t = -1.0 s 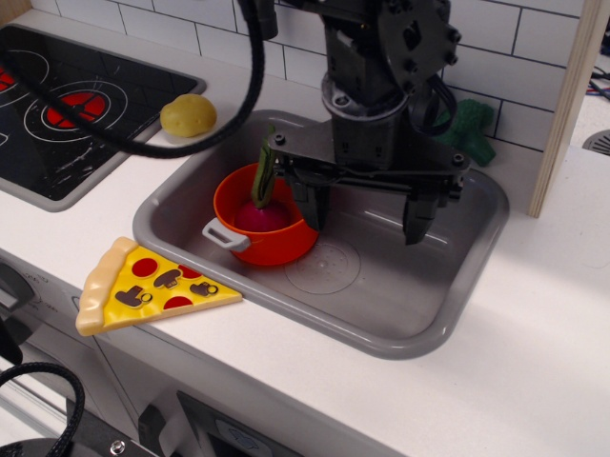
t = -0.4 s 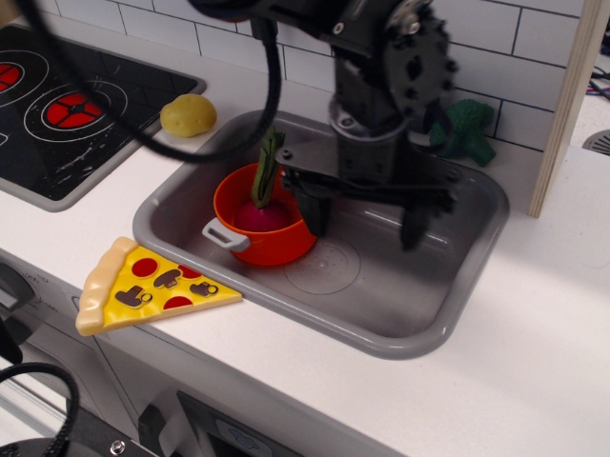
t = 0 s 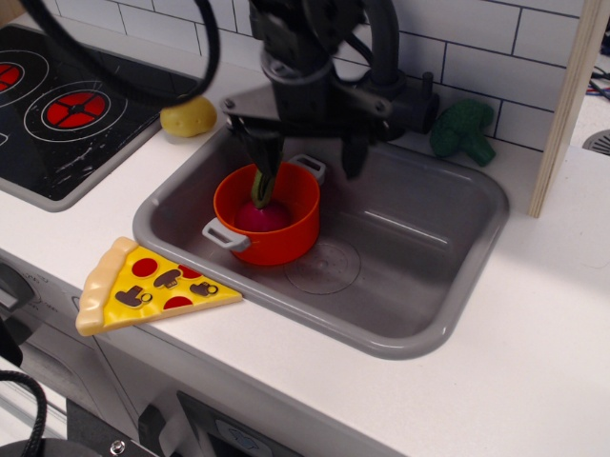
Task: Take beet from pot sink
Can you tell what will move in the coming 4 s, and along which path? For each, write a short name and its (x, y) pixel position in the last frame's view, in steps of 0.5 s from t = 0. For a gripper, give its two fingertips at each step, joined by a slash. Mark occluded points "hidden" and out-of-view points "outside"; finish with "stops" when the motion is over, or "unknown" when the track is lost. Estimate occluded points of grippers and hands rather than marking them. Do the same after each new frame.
purple toy beet with green stem: (263, 201) (263, 201) (263, 201) (265, 191) (268, 175) (308, 185) (361, 235) (385, 249) (382, 249)
black robot gripper: (269, 174)/(352, 178) (246, 177)/(326, 178) (224, 180)/(300, 177) (238, 168)/(282, 166) (256, 147)/(270, 146) (295, 152)/(308, 151) (351, 203)/(364, 201) (371, 217)/(393, 214) (356, 209)/(416, 201)

